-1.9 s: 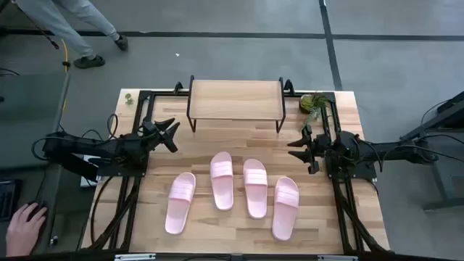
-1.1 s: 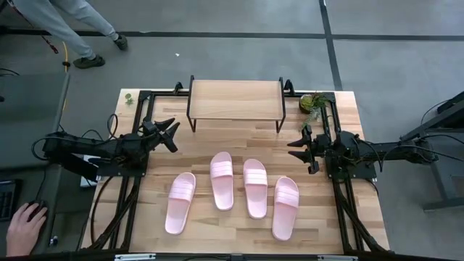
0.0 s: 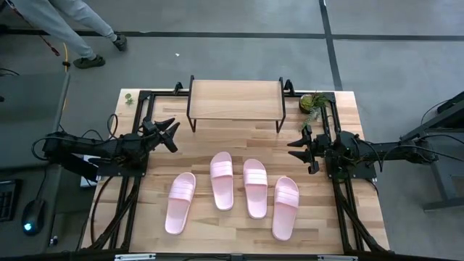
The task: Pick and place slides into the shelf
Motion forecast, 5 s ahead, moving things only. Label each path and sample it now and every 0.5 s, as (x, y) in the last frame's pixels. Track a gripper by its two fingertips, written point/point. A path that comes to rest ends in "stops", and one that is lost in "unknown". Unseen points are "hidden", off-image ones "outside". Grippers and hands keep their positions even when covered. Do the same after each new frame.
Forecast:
robot's left gripper: (175, 119)/(179, 122) (175, 119)/(179, 122) (175, 119)/(179, 122) (175, 119)/(179, 122) (175, 119)/(179, 122) (175, 119)/(179, 122) (175, 119)/(179, 122) (175, 119)/(179, 122) (179, 122)/(182, 126) (183, 129)/(185, 133) (185, 132)/(186, 136)

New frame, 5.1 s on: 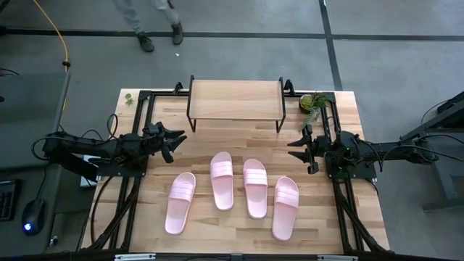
robot's right gripper: (287, 152)/(286, 146) (287, 152)/(286, 146) (290, 147)/(289, 140) (286, 145)/(285, 138) (276, 153)/(277, 146) (272, 162)/(274, 155) (272, 168)/(274, 161) (276, 173)/(276, 167) (278, 183)/(278, 177) (276, 198)/(276, 191) (277, 211)/(276, 204)

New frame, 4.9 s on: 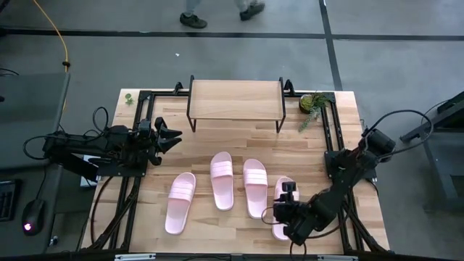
pink slide sandal: (286, 208) (286, 208) (286, 208) (286, 208) (286, 208) (286, 208) (286, 208) (286, 206) (285, 206) (287, 203) (285, 199)
robot's right gripper: (275, 208)/(275, 202) (289, 213)/(289, 206) (293, 213)/(293, 206) (292, 208)/(292, 201) (290, 207)/(291, 200) (290, 204)/(290, 198) (289, 201)/(289, 196) (290, 196)/(290, 191) (290, 194)/(290, 194) (290, 193)/(291, 193) (289, 186)/(289, 186)

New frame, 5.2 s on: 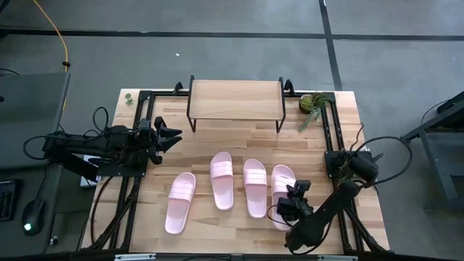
pink slide sandal: (283, 197) (280, 190) (278, 175) (278, 157) (279, 138) (279, 121) (272, 108) (266, 102) (269, 96) stops
robot's right gripper: (287, 185)/(288, 185) (284, 177)/(284, 177) (282, 162)/(282, 162) (288, 138)/(288, 138) (296, 115)/(296, 115) (284, 107)/(284, 107) (277, 95)/(277, 95) (266, 89)/(266, 89) (271, 83)/(271, 83) (269, 83)/(269, 83) (273, 83)/(273, 83)

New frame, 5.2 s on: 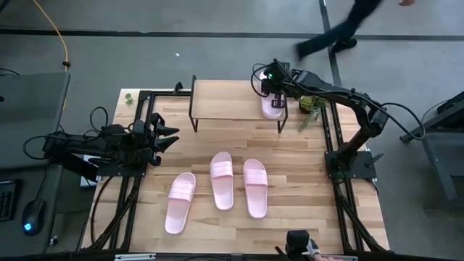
pink slide sandal: (271, 95) (273, 95) (276, 94) (277, 95) (278, 96) stops
robot's right gripper: (275, 84)/(275, 84) (276, 84)/(276, 84) (279, 82)/(279, 82) (279, 85)/(279, 85) (280, 86)/(280, 86) (281, 87)/(281, 87) (280, 91)/(280, 90) (278, 92)/(279, 86) (282, 92)/(283, 86) (287, 91)/(289, 85) (283, 95)/(285, 89)

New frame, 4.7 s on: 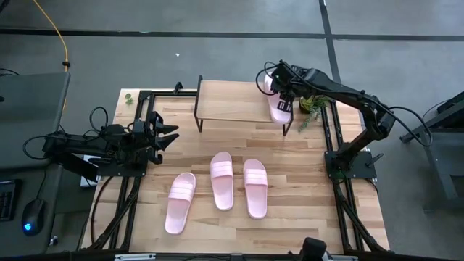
robot's left gripper: (179, 128)/(179, 134) (179, 127)/(179, 134) (179, 127)/(179, 134) (179, 127)/(179, 134) (179, 127)/(179, 134) (179, 127)/(179, 134) (178, 128)/(178, 134) (182, 139)/(180, 145) (183, 144)/(181, 150) (184, 155)/(181, 161) (193, 162)/(191, 167)
robot's right gripper: (284, 94)/(286, 88) (285, 95)/(287, 89) (287, 96)/(289, 90) (284, 95)/(286, 90) (276, 108)/(277, 102) (268, 131)/(268, 125) (259, 147)/(259, 141) (247, 167)/(247, 160) (239, 168)/(239, 162) (235, 176)/(235, 169) (235, 169)/(236, 162)

